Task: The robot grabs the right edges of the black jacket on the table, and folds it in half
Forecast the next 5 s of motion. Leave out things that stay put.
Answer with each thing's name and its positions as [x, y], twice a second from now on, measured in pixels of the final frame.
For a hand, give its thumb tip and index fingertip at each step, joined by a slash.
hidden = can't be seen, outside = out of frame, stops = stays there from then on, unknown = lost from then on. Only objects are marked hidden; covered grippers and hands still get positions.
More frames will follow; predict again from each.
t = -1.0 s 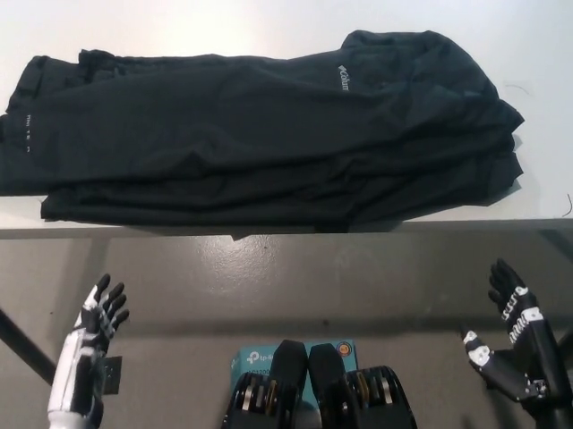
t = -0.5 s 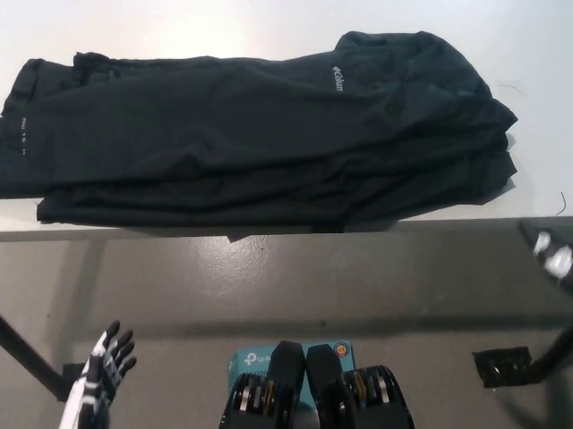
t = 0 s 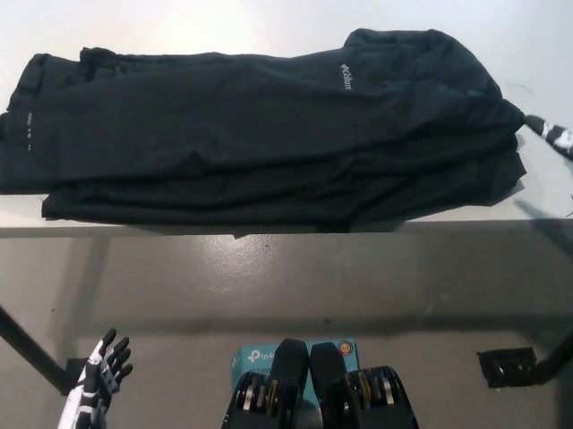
black jacket: [268, 131] [268, 131] [265, 131] [264, 131] [264, 131] [257, 132] [237, 131] [244, 125] [273, 121] [320, 112] [303, 105]
left robot hand: [92, 362]/[114, 329] [92, 359]/[114, 325] [93, 352]/[114, 318] [95, 348]/[116, 314] [96, 346]/[117, 312] [96, 344]/[118, 310] [97, 340]/[119, 306] [98, 333]/[120, 298] [98, 326]/[121, 292] [98, 325]/[121, 291] [99, 319]/[122, 285]
right robot hand: [525, 119]/[571, 80] [504, 122]/[550, 84] [509, 137]/[545, 110] [509, 132]/[535, 112] [494, 125]/[513, 110] [473, 123]/[493, 110] [425, 120]/[448, 109] [432, 100]/[448, 93] [482, 72]/[498, 68] outside outside

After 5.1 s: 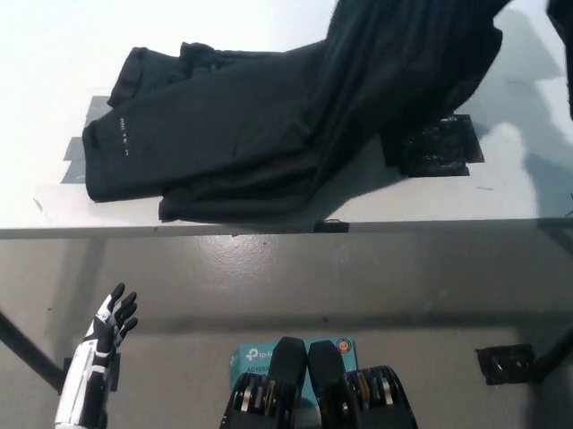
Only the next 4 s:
black jacket: [298, 104] [245, 114] [227, 125] [235, 128] [235, 129] stops
left robot hand: [99, 318]/[122, 284] [106, 314]/[129, 280] [118, 311]/[142, 278] [129, 299]/[155, 267] [142, 288]/[168, 257] [150, 282]/[177, 252] [146, 275]/[172, 246] [130, 277]/[155, 247] [109, 302]/[133, 270]
right robot hand: outside outside [140, 85]/[125, 41] [178, 138]/[174, 77] [161, 70]/[156, 5] outside outside [456, 266]/[496, 129] [428, 357]/[469, 260]

